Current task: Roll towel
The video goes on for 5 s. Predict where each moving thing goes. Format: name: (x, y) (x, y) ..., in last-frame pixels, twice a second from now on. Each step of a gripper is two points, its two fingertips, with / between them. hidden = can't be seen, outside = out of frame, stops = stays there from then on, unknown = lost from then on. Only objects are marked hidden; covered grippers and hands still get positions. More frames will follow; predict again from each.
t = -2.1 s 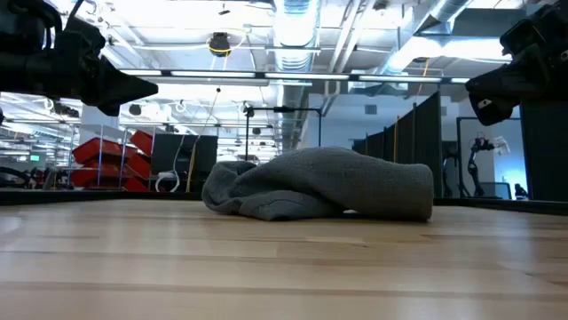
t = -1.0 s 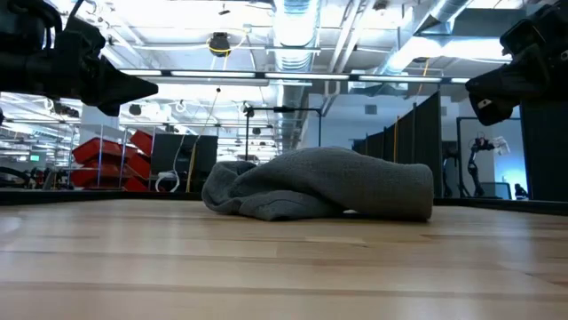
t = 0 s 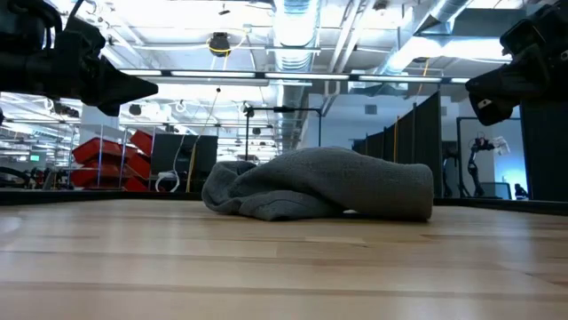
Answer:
gray towel: (319, 185) (319, 185) (319, 185) (319, 185) (319, 185) (319, 185) (320, 181) (342, 146) (393, 87) (355, 111) (315, 116)
left gripper: (158, 91)/(156, 86) (158, 91)/(156, 86) (158, 91)/(156, 86) (158, 91)/(156, 86) (158, 91)/(156, 86) (158, 91)/(156, 86) (158, 87)/(157, 83) (158, 64)/(156, 59) (152, 22)/(147, 14) (184, 4)/(180, 3) (271, 84)/(263, 78)
right gripper: (465, 86)/(469, 83) (464, 81)/(468, 78) (439, 62)/(444, 59) (396, 64)/(398, 52) (415, 162)/(400, 119) (429, 180)/(421, 163) (389, 157)/(393, 151) (362, 71)/(367, 68) outside outside outside

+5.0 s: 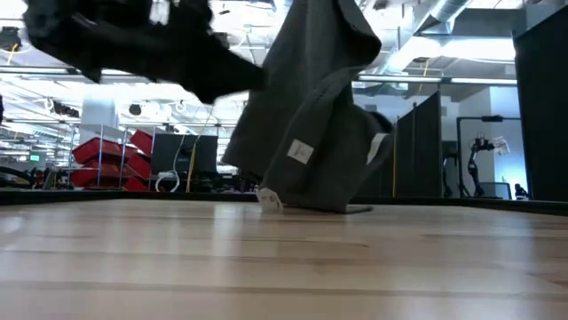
gray towel: (314, 116) (325, 116) (318, 113) (294, 112) (272, 124) (240, 137) (235, 142) (234, 146) (248, 145) (261, 143) (296, 128)
left gripper: (268, 81)/(261, 75) (317, 131)/(299, 131) (296, 106)/(292, 104) (222, 2)/(226, 1) (202, 2)/(206, 0) outside outside (196, 11)/(200, 9) (191, 24)/(195, 22) (186, 38)/(190, 36) outside
right gripper: outside outside outside outside (370, 56)/(366, 50) (355, 55)/(341, 45) (274, 120)/(264, 96) (202, 173)/(197, 138) (228, 119)/(224, 97) (253, 65)/(251, 57) outside

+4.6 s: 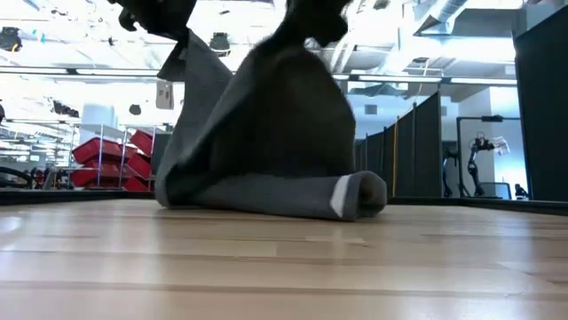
gray towel: (264, 142) (308, 123) (351, 105) (367, 102) (342, 125) (296, 147) (274, 166) (280, 183) (255, 182) (238, 183) (271, 193)
left gripper: (185, 42)/(188, 39) outside outside outside outside (193, 34)/(197, 32) (189, 76)/(193, 74) (182, 147)/(186, 144) (146, 146)/(150, 143) (133, 127)/(138, 125) (142, 144)/(146, 143)
right gripper: (260, 51)/(258, 46) outside outside outside outside (318, 83)/(314, 79) (326, 100)/(323, 97) (339, 130)/(337, 127) (366, 113)/(361, 104) (384, 192)/(380, 186) (435, 210)/(432, 204)

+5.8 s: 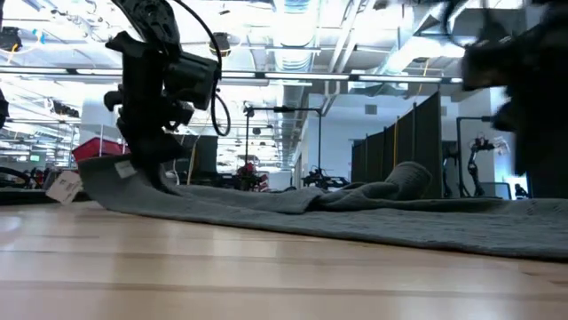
left gripper: (161, 188)/(166, 186) (178, 182)/(187, 179) (196, 177)/(207, 171) (253, 190)/(261, 185) (277, 204)/(285, 199) (279, 185)/(285, 183) (270, 184)/(275, 181) (260, 182)/(265, 180) (250, 182)/(255, 180) (238, 184)/(243, 182) (226, 186)/(232, 184)
right gripper: (532, 204)/(529, 199) (502, 208)/(497, 204) (471, 213)/(465, 209) (461, 214)/(454, 211) (457, 213)/(450, 210) (458, 211)/(451, 208) (457, 213)/(450, 210) (457, 215)/(449, 212) stops

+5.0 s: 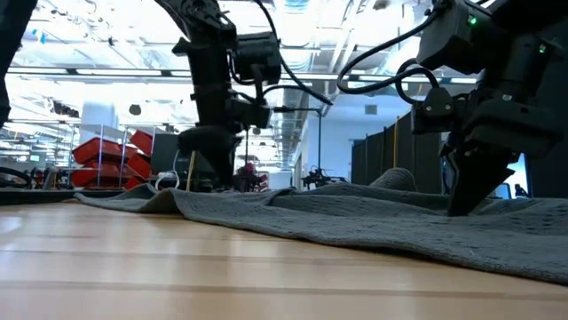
gray towel: (351, 218) (351, 218) (351, 218) (350, 218) (350, 218) (350, 219) (348, 217) (342, 222) (332, 227) (322, 232) (316, 230)
left gripper: (226, 186)/(232, 184) (205, 197)/(211, 194) (236, 191)/(242, 189) (268, 183)/(272, 181) (265, 191)/(269, 189) (262, 198)/(267, 196) (258, 172)/(264, 170) (225, 174)/(230, 173) (213, 176)/(219, 175) (202, 178)/(207, 177) (191, 191)/(196, 190)
right gripper: (455, 217)/(448, 214) (454, 217)/(447, 214) (454, 217)/(447, 214) (453, 217)/(446, 214) (451, 217)/(444, 214) (450, 217)/(443, 214) (464, 215)/(456, 212) (500, 221)/(490, 218) (527, 217)/(517, 213) (554, 212)/(545, 207) (502, 196)/(495, 191)

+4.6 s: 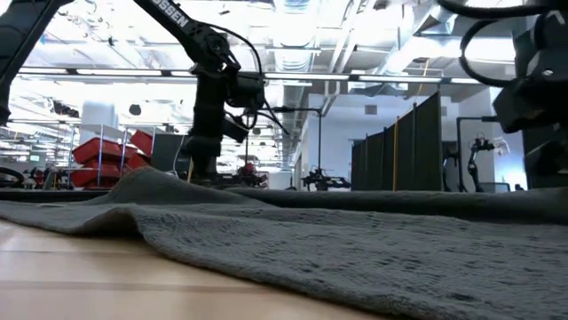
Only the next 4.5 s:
gray towel: (319, 233) (315, 229) (309, 225) (304, 224) (304, 224) (304, 224) (312, 217) (318, 213) (323, 211) (327, 209)
left gripper: (200, 179)/(205, 178) (188, 194)/(194, 194) (176, 207)/(182, 206) (163, 207)/(170, 207) (170, 208)/(177, 205) (171, 207)/(179, 204) (192, 203)/(201, 202) (202, 201)/(212, 200) stops
right gripper: (559, 212)/(550, 206) (488, 192)/(482, 187) (431, 177)/(427, 172) outside (545, 205)/(537, 200) (486, 217)/(478, 213) (472, 202)/(465, 199) (455, 192)/(448, 189) (465, 185)/(457, 182) (474, 177)/(466, 174)

